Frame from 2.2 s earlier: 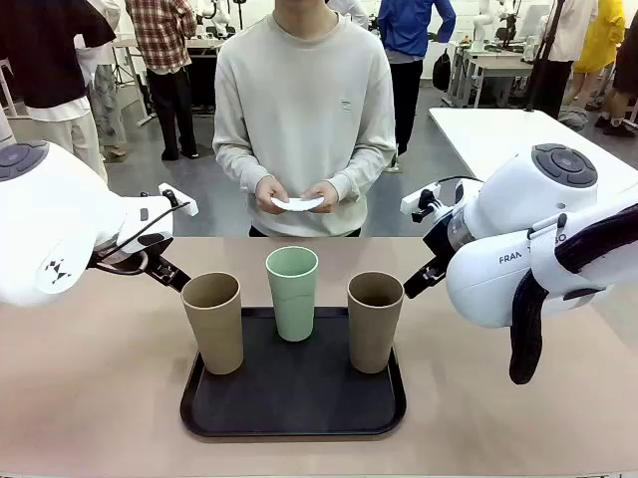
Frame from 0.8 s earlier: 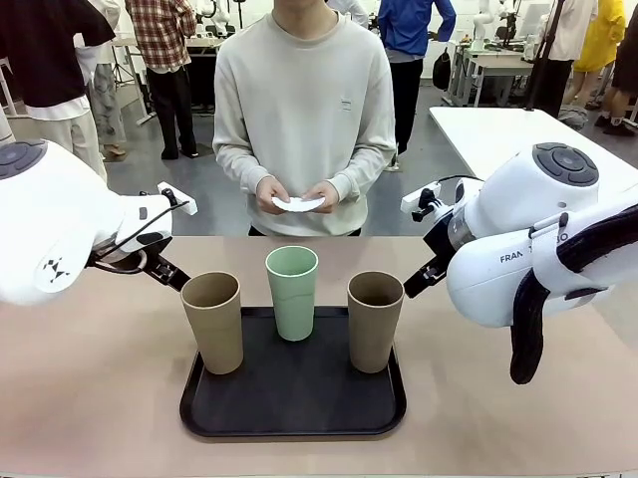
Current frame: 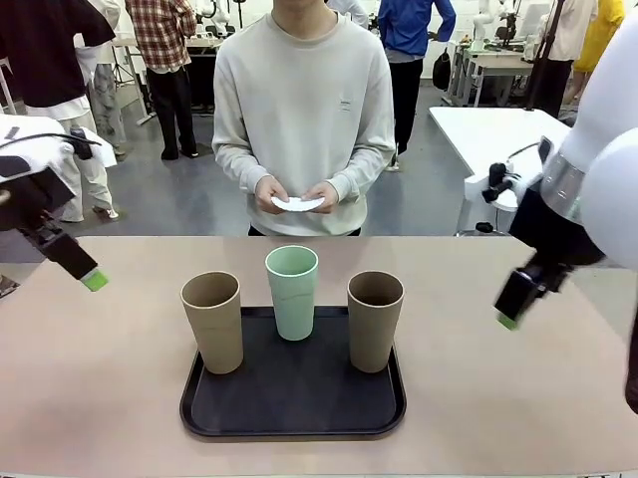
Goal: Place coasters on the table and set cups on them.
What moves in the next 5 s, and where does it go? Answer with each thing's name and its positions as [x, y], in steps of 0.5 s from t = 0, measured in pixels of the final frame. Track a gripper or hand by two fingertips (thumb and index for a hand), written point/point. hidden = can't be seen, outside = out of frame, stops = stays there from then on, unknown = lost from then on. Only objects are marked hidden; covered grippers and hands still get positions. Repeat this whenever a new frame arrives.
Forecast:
white paper coaster: [289, 204] [289, 204] [289, 203] [288, 203] [288, 203] [252, 214] [161, 250] [101, 285] stops
white paper coaster: [306, 204] [306, 204] [306, 203] [306, 203] [305, 203] [303, 205] [306, 206] [309, 205] [305, 204] [288, 205] [279, 206]
white paper coaster: [299, 204] [299, 204] [299, 203] [299, 203] [298, 203] [297, 205] [299, 207] [301, 206] [297, 205] [280, 206] [270, 207]
hand on the left: [287, 200]/[283, 209] [286, 200]/[282, 209] [286, 199]/[282, 208] [285, 199]/[281, 208] [283, 200]/[279, 209] [242, 209]/[238, 216] [153, 243]/[142, 243] [101, 273]/[83, 268] [106, 267]/[82, 261] [206, 228]/[194, 233] [267, 205]/[261, 216]
hand on the right: [303, 199]/[312, 209] [302, 199]/[312, 208] [303, 198]/[312, 208] [303, 199]/[311, 208] [304, 200]/[310, 208] [309, 202]/[309, 210] [313, 203]/[314, 211] [316, 202]/[318, 210] [312, 200]/[314, 208] [293, 202]/[297, 211] [283, 203]/[288, 212]
robot's left gripper: [102, 285]/[74, 257] [95, 255]/[72, 242] [18, 210]/[39, 234] outside/[25, 262] outside/[17, 256] stops
robot's right gripper: [541, 286]/[499, 317] [557, 278]/[519, 293] [631, 313]/[634, 285] outside outside stops

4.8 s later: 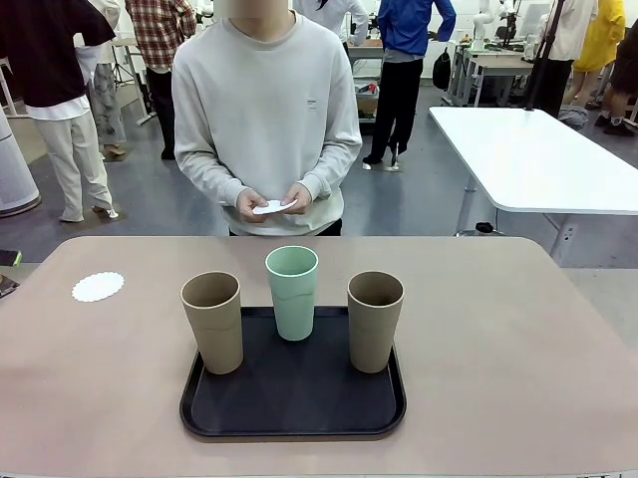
white paper coaster: [278, 206] [279, 206] [293, 205] [304, 204] stops
white paper coaster: [270, 207] [270, 207] [283, 206] [295, 204] stops
hand on the left: [266, 205]/[261, 216] [267, 205]/[261, 216] [280, 203]/[275, 214] [291, 200]/[285, 211] stops
hand on the right: [282, 203]/[287, 212] [283, 203]/[288, 212] [292, 201]/[301, 211] [303, 200]/[311, 210] stops
robot's left gripper: outside/[18, 259] [12, 226]/[43, 242] [126, 303]/[140, 276] [75, 305]/[100, 261] [77, 306]/[102, 261] [86, 314]/[114, 275] [114, 318]/[133, 281] [135, 336]/[154, 302] [137, 331]/[156, 299] [148, 318]/[165, 284] [158, 322]/[173, 286]

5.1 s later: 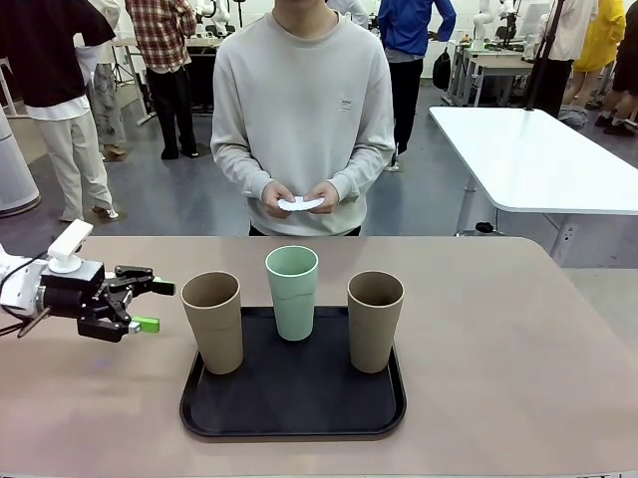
brown plastic cup: [214, 322] [214, 322] [214, 322] [215, 322] [217, 323] [217, 323] [214, 316] [213, 276] [221, 237] [183, 206] [89, 128]
robot's left gripper: [159, 327]/[175, 292] [174, 335]/[191, 300] [188, 339]/[206, 303] [204, 345]/[223, 310] [215, 349]/[234, 316] [217, 347]/[235, 316] [214, 346]/[232, 314] [213, 295]/[234, 258] [222, 268]/[242, 232] [213, 260]/[234, 224] [108, 142]/[115, 115]

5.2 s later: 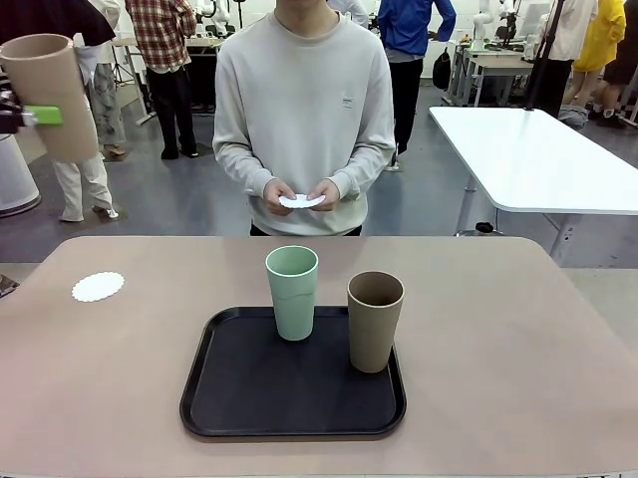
brown plastic cup: [51, 97] [7, 134] [9, 142] [10, 145] [37, 182] [58, 215] [66, 237] [71, 242] [77, 246] [78, 250] [78, 254]
robot's left gripper: [62, 117]/[67, 94] [12, 142]/[12, 130] [13, 149]/[13, 139] [14, 152]/[13, 142] [30, 166]/[31, 157] [69, 230]/[70, 219] [72, 248]/[78, 233] [80, 260]/[86, 242] [84, 258]/[90, 240] [83, 261]/[90, 243] [83, 265]/[90, 247]

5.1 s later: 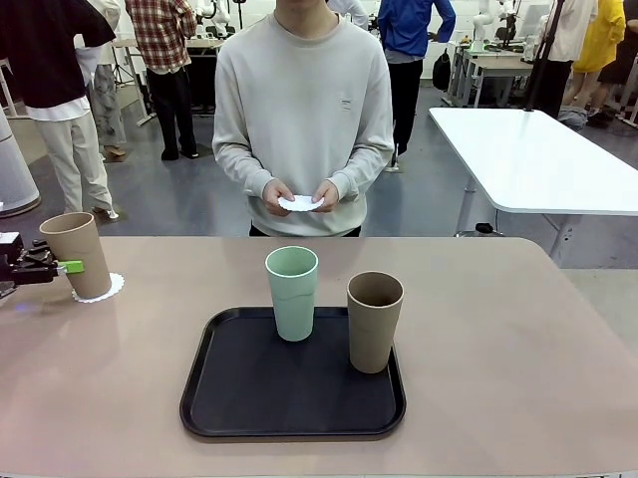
robot's left gripper: [83, 266]/[90, 248] [81, 271]/[90, 250] [78, 282]/[88, 260] [68, 296]/[79, 272] [26, 278]/[31, 247] [41, 286]/[26, 255] [30, 268]/[9, 234] [34, 266]/[16, 231] [33, 266]/[15, 231] [24, 278]/[1, 246] outside

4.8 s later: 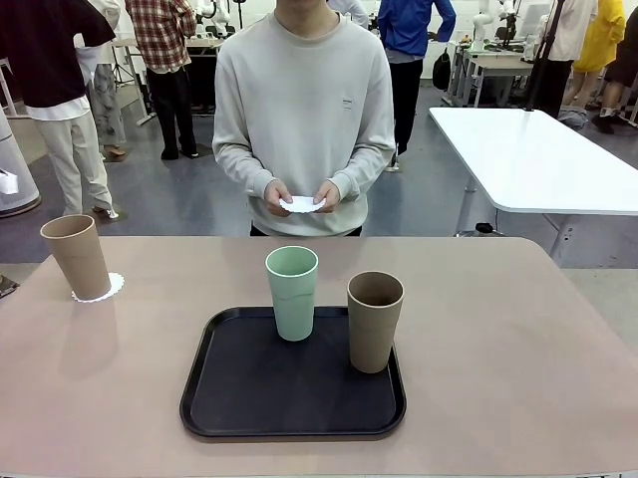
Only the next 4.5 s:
white paper coaster: [307, 204] [307, 204] [307, 204] [307, 204] [307, 204] [320, 206] [352, 215] [448, 263] [482, 287] [482, 289]
hand on the right: [315, 202]/[317, 211] [315, 202]/[317, 211] [315, 202]/[317, 211] [314, 201]/[317, 210] [314, 201]/[317, 210] [331, 202]/[331, 211] [364, 210]/[366, 218] [452, 257]/[464, 256] [481, 266]/[496, 266] [377, 223]/[380, 233]

